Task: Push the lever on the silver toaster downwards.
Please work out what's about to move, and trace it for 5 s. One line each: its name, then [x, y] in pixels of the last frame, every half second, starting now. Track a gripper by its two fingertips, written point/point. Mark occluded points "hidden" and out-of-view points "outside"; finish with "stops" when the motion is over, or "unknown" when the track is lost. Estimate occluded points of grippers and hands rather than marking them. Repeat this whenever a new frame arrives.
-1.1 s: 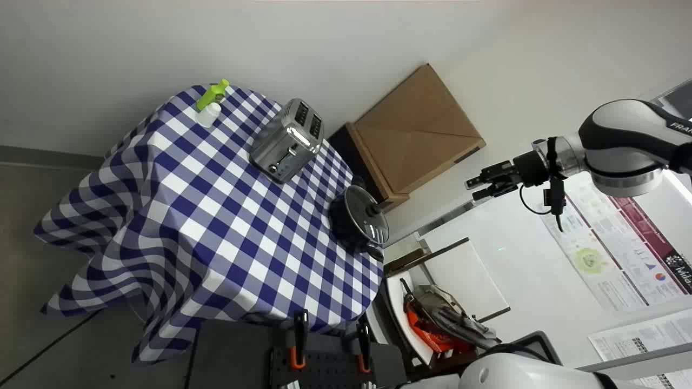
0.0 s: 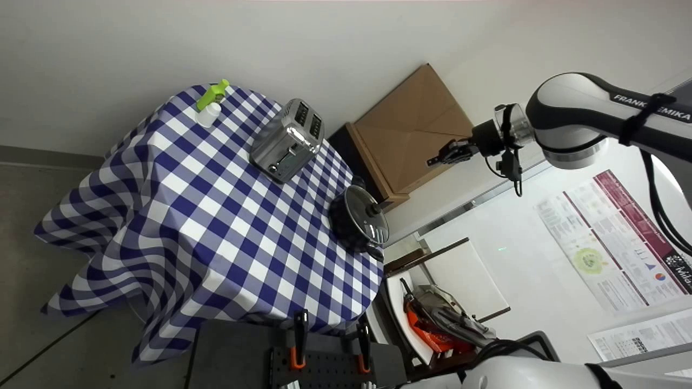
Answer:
black toaster lever: [292, 151] [292, 151] [292, 151] [292, 151] [292, 151] [292, 151] [291, 152] [290, 152] [287, 155] [281, 161] [279, 163]
gripper: [427, 166]/[427, 166] [388, 152]/[388, 152] [355, 144]/[355, 144] [334, 141]/[334, 141] [317, 141]/[317, 141] [303, 144]/[303, 144] [298, 149]/[298, 149] [293, 155]/[292, 155] [289, 157]/[289, 157] [283, 165]/[283, 165] [284, 169]/[284, 168]

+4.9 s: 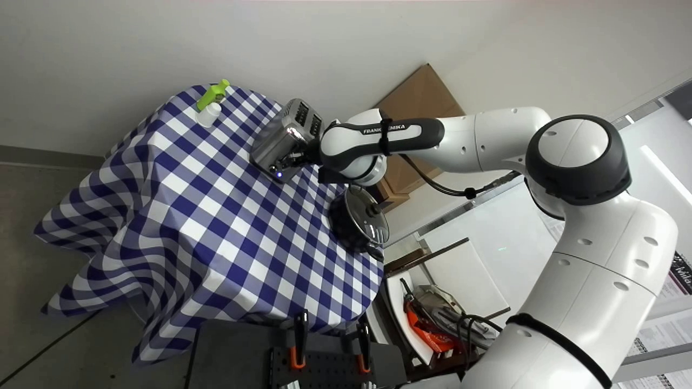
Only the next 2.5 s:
gripper: [283, 168]/[283, 168] [287, 170]/[286, 170] [313, 176]/[313, 176] [354, 187]/[351, 185] [413, 215]/[405, 206] [432, 219]/[420, 208]

